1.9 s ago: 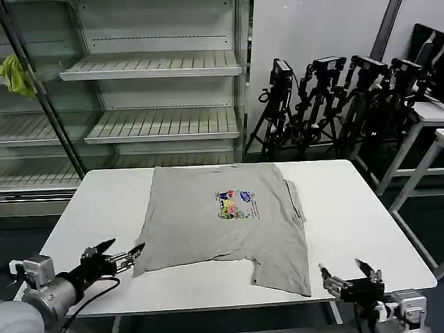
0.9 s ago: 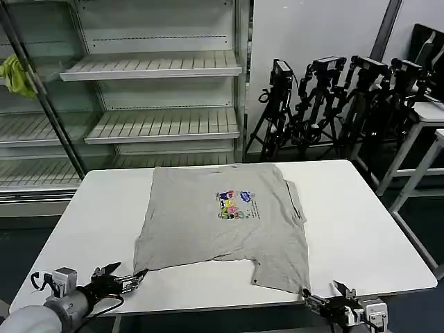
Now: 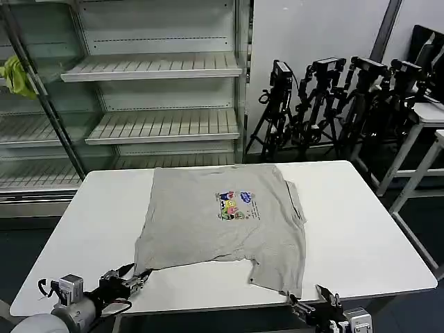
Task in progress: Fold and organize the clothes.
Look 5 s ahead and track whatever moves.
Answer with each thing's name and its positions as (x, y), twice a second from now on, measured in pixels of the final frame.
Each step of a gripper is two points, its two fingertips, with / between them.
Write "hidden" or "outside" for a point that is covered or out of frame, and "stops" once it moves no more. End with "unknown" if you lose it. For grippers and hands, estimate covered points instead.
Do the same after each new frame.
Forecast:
robot's left gripper: (131, 270)/(154, 276) (133, 270)/(155, 276) (133, 271)/(156, 277) (134, 272)/(156, 278) (139, 273)/(152, 277) (147, 276)/(148, 277) (148, 276)/(149, 276) (146, 274)/(147, 275) (138, 276)/(139, 276) (132, 265)/(133, 265) (132, 243)/(133, 244)
robot's right gripper: (294, 295)/(321, 288) (305, 280)/(334, 274) (301, 278)/(329, 272) (291, 286)/(317, 279) (293, 291)/(309, 286) (301, 293)/(302, 293) (304, 293)/(304, 293) (308, 290)/(308, 290) (316, 285)/(316, 285) (321, 265)/(321, 265) (322, 236)/(322, 236)

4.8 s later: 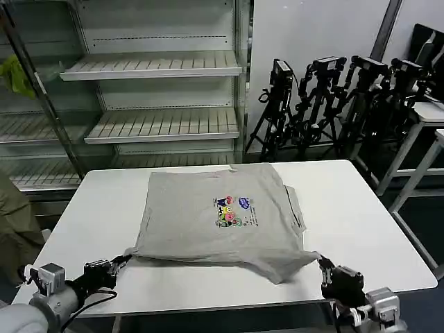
gray printed T-shirt: (225, 219) (224, 213) (223, 206) stops
robot's left gripper: (129, 251)/(131, 252) (133, 224)/(135, 224) (139, 205)/(140, 205) (145, 203)/(147, 203) (147, 201)/(148, 202) (146, 203)/(148, 203) (131, 201)/(152, 205) (121, 204)/(142, 208) (129, 222)/(150, 226) (132, 225)/(153, 230) (141, 228)/(151, 230)
robot's right gripper: (320, 247)/(320, 247) (324, 221)/(324, 221) (313, 200)/(313, 200) (296, 189)/(296, 189) (291, 182)/(291, 182) (287, 178)/(287, 178) (286, 181)/(307, 171) (305, 187)/(328, 179) (297, 216)/(320, 207) (288, 228)/(311, 220) (286, 233)/(308, 226)

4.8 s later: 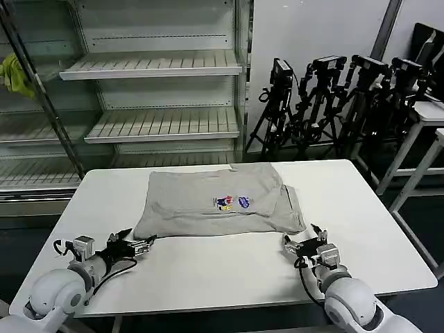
gray printed T-shirt: (221, 203) (221, 203) (221, 203) (221, 205) (220, 206) (218, 210) (216, 213) (214, 214) stops
robot's left gripper: (134, 227)/(155, 232) (144, 229)/(149, 230) (146, 231)/(147, 231) (147, 234)/(148, 234) (144, 236)/(145, 236) (140, 247)/(141, 247) (140, 260)/(141, 260) (141, 263)/(142, 264) stops
robot's right gripper: (286, 232)/(309, 224) (286, 232)/(308, 225) (294, 230)/(299, 228) (297, 230)/(297, 230) (301, 230)/(301, 230) (312, 239)/(312, 239) (303, 252)/(327, 241) (301, 234)/(325, 225) (291, 226)/(314, 218) (291, 221)/(291, 221) (296, 226)/(296, 226)

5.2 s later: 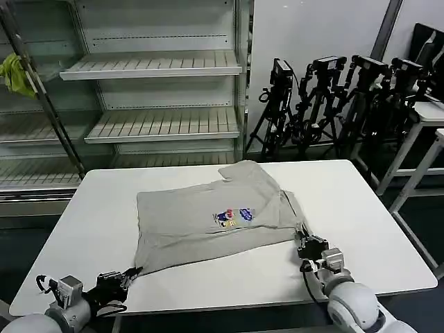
gray printed T-shirt: (216, 218) (226, 229) (236, 241) (238, 245) stops
robot's left gripper: (141, 265)/(142, 265) (140, 269)/(141, 270) (138, 280)/(139, 281) (125, 279)/(149, 292) (120, 264)/(145, 276) (116, 227)/(140, 237) (127, 203)/(149, 209) (142, 198)/(163, 203) (152, 200)/(172, 204) (156, 200)/(175, 203) (153, 202)/(172, 206)
robot's right gripper: (301, 228)/(301, 228) (315, 244)/(315, 244) (328, 258)/(328, 258) (318, 268)/(345, 257) (321, 255)/(349, 245) (312, 216)/(338, 208) (299, 182)/(321, 179) (280, 172)/(300, 171) (268, 180)/(287, 177) (266, 181)/(285, 178) (266, 183)/(285, 180)

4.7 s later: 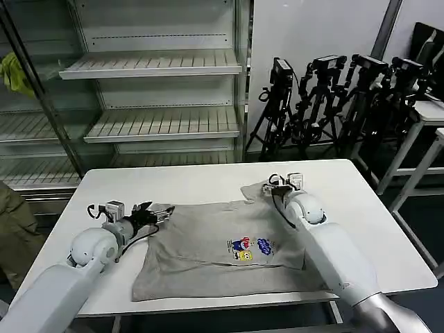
gray printed T-shirt: (238, 248) (238, 248) (239, 248) (239, 247) (239, 246) (239, 245) (238, 249) (239, 258) (239, 261) stops
robot's left gripper: (154, 200)/(173, 204) (152, 202)/(170, 205) (160, 204)/(161, 205) (161, 205)/(162, 205) (160, 202)/(161, 203) (155, 200)/(156, 201) (146, 208)/(147, 208) (153, 230)/(154, 231) (154, 238)/(155, 238) (152, 241)/(153, 241) (140, 240)/(162, 249)
robot's right gripper: (267, 182)/(286, 179) (267, 185)/(286, 181) (273, 185)/(280, 184) (276, 186)/(277, 186) (282, 179)/(282, 179) (289, 178)/(289, 178) (299, 192)/(299, 192) (308, 208)/(308, 208) (309, 217)/(309, 217) (312, 225)/(312, 225) (301, 240)/(324, 229)

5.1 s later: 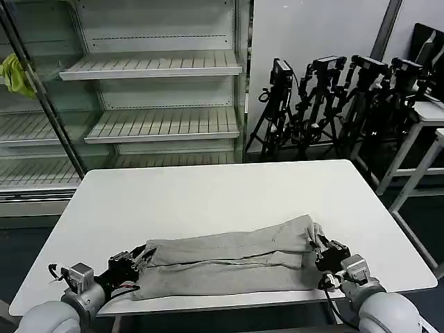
gray printed T-shirt: (239, 263) (239, 263) (239, 263) (239, 263) (240, 263) (238, 263) (215, 260) (164, 257) (159, 255) (180, 255) (191, 255)
robot's left gripper: (139, 241)/(162, 250) (132, 235)/(156, 244) (134, 248)/(157, 252) (142, 258)/(164, 260) (159, 262)/(161, 262) (161, 261)/(162, 261) (139, 255)/(140, 255) (85, 243)/(86, 243) (81, 227)/(82, 227) (147, 228)/(148, 228) (189, 227)/(190, 228)
robot's right gripper: (302, 242)/(325, 230) (321, 226)/(347, 215) (338, 192)/(371, 183) (339, 188)/(374, 179) (341, 191)/(378, 183) (341, 196)/(378, 189) (331, 195)/(367, 187) (318, 190)/(353, 182) (326, 180)/(362, 173) (370, 165)/(409, 158) (398, 167)/(441, 162)

